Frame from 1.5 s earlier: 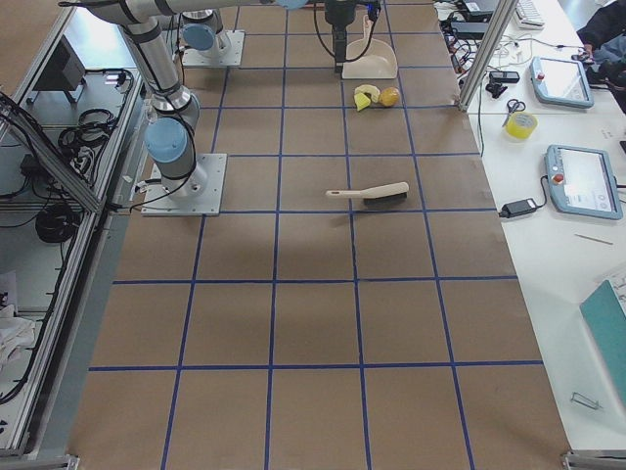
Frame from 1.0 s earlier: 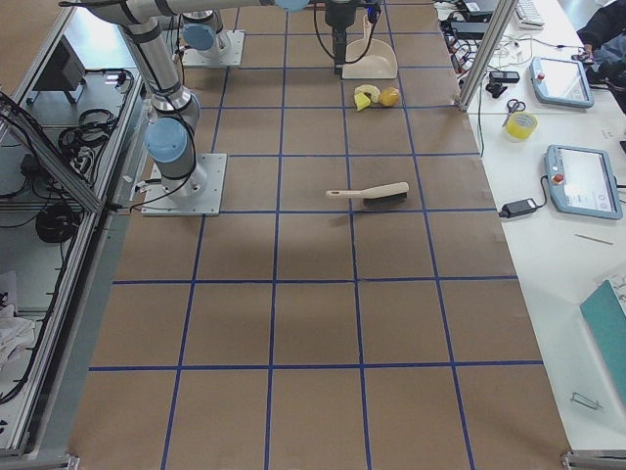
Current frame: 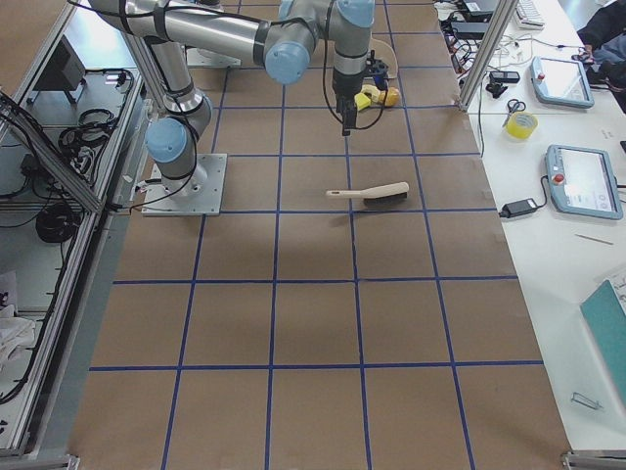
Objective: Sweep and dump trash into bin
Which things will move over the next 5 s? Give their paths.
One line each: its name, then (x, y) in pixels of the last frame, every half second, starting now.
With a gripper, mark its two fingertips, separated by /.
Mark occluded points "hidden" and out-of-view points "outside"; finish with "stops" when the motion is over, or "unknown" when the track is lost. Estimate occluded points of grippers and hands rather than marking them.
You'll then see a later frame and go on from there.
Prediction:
beige hand brush with black bristles: (373, 194) (373, 194) (373, 194) (373, 194) (373, 194) (373, 194) (373, 192) (374, 187) (376, 172) (372, 147) (368, 135)
robot's left gripper: outside (378, 9)/(360, 15) (381, 23)/(362, 26) (379, 28)/(361, 30) (378, 30)/(361, 32) (373, 34)/(363, 34) stops
robot's right gripper: (340, 114)/(345, 135) (341, 155)/(350, 177) (343, 176)/(354, 198) (338, 184)/(349, 205) (335, 186)/(345, 208) (334, 190)/(341, 207) (336, 196)/(339, 203) (338, 193)/(341, 200) (341, 173)/(343, 179) (339, 144)/(339, 150) (334, 131)/(334, 136)

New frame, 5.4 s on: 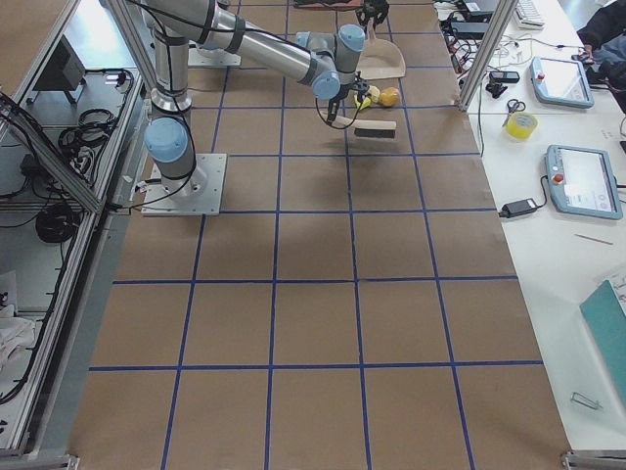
beige hand brush with black bristles: (364, 127) (362, 119) (360, 112) (360, 105) (361, 99) (360, 88) (359, 77) (356, 66) (353, 54) (365, 65) (377, 77)
yellow sponge piece: (362, 102) (362, 101) (362, 100) (362, 97) (362, 92) (366, 81) (368, 71) (365, 69) stops
pale curved bread piece: (369, 92) (369, 92) (369, 92) (369, 91) (369, 88) (373, 77) (377, 68) (380, 66) stops
orange bread roll: (389, 97) (389, 97) (389, 97) (390, 97) (391, 95) (394, 89) (397, 83) stops
robot's right gripper: (330, 120)/(329, 124) (331, 107)/(330, 111) (329, 102)/(328, 107) (327, 99)/(326, 103) (331, 92)/(330, 97) (334, 82)/(333, 86) (329, 72)/(328, 76) (324, 59)/(323, 63) (323, 50)/(322, 55) (331, 57)/(330, 61) (347, 72)/(346, 76)

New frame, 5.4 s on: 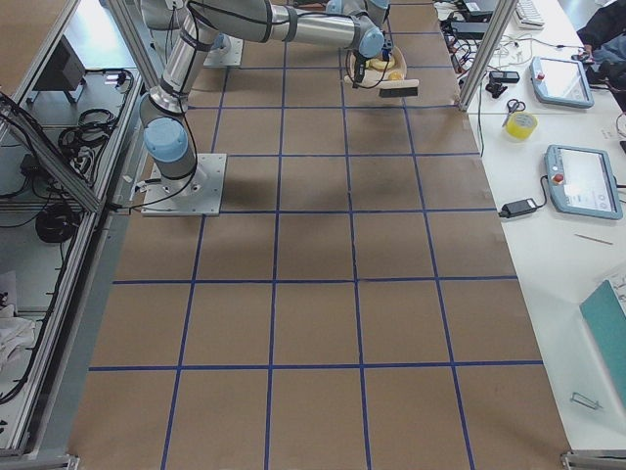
beige hand brush with black bristles: (387, 86) (390, 85) (392, 84) (389, 81) (384, 76) (380, 72) (382, 92) (388, 122) (390, 151) (388, 178) (386, 190)
beige dustpan: (378, 59) (378, 59) (378, 59) (378, 59) (378, 59) (378, 59) (378, 48) (378, 34) hidden hidden hidden
yellow sponge piece: (364, 66) (364, 66) (364, 66) (364, 64) (364, 62) (364, 59) (364, 49) (365, 36) hidden hidden hidden
pale curved bread piece: (383, 65) (383, 65) (383, 65) (382, 64) (381, 63) (380, 62) (378, 52) (376, 38) hidden hidden hidden
orange bread roll: (396, 79) (396, 78) (395, 76) (394, 72) (392, 69) (390, 65) hidden hidden hidden hidden hidden
robot's left gripper: (373, 36)/(367, 36) (373, 36)/(367, 37) (373, 36)/(366, 37) (373, 36)/(366, 37) (373, 37)/(366, 37) (373, 37)/(366, 37) (375, 35)/(368, 36) (374, 22)/(367, 23) (365, 0)/(359, 1) outside outside
robot's right gripper: (355, 84)/(355, 88) (362, 88)/(363, 92) (362, 86)/(363, 91) (353, 79)/(354, 83) (346, 70)/(346, 74) (345, 67)/(345, 71) (350, 80)/(349, 84) (351, 113)/(351, 118) (353, 149)/(353, 155) (351, 179)/(351, 186) (347, 193)/(347, 200)

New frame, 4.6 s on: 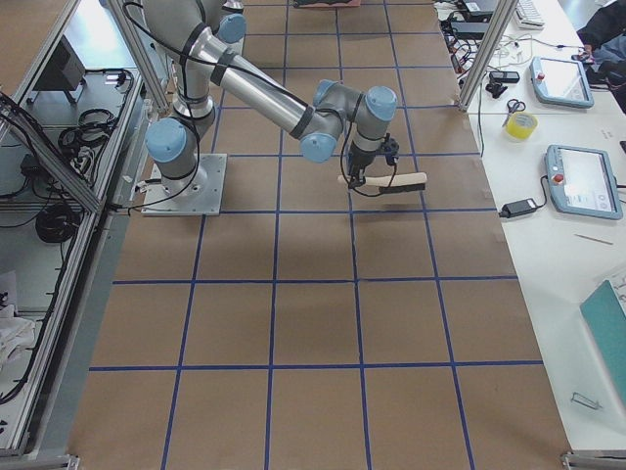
beige hand brush with black bristles: (388, 182) (386, 191) (384, 197) stops
robot's right gripper: (350, 183)/(351, 189) (346, 194)/(347, 200) (346, 193)/(346, 200) (345, 193)/(346, 200) (345, 192)/(346, 201) (351, 177)/(353, 199) (361, 142)/(361, 166) (359, 105)/(361, 127) (359, 85)/(362, 107) (354, 64)/(357, 84) (344, 62)/(349, 81)

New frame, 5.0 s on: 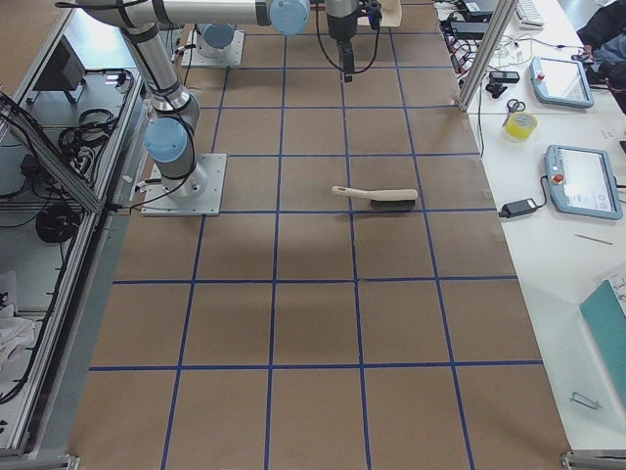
beige dustpan: (376, 8) (378, 28) (379, 45) (377, 51) (376, 53) stops
robot's left gripper: outside (378, 9)/(371, 9) (378, 25)/(371, 25) (375, 30)/(368, 30) (376, 31)/(366, 32) (381, 32)/(368, 33) (383, 34)/(370, 38) (383, 33)/(371, 39) (381, 29)/(372, 38) (373, 19)/(366, 28) outside/(353, 9)

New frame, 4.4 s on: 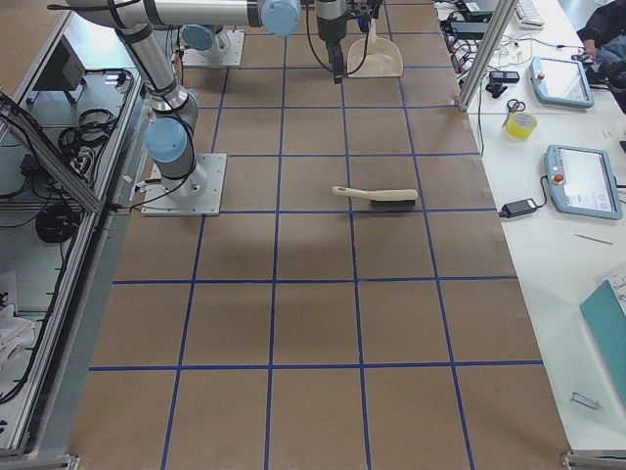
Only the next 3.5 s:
robot's left gripper: (375, 21)/(368, 31) (361, 1)/(354, 11) outside outside outside outside outside outside
robot's right gripper: (334, 64)/(338, 83) (334, 64)/(338, 83) (334, 64)/(338, 83) (333, 66)/(339, 84) (330, 72)/(334, 91) stops

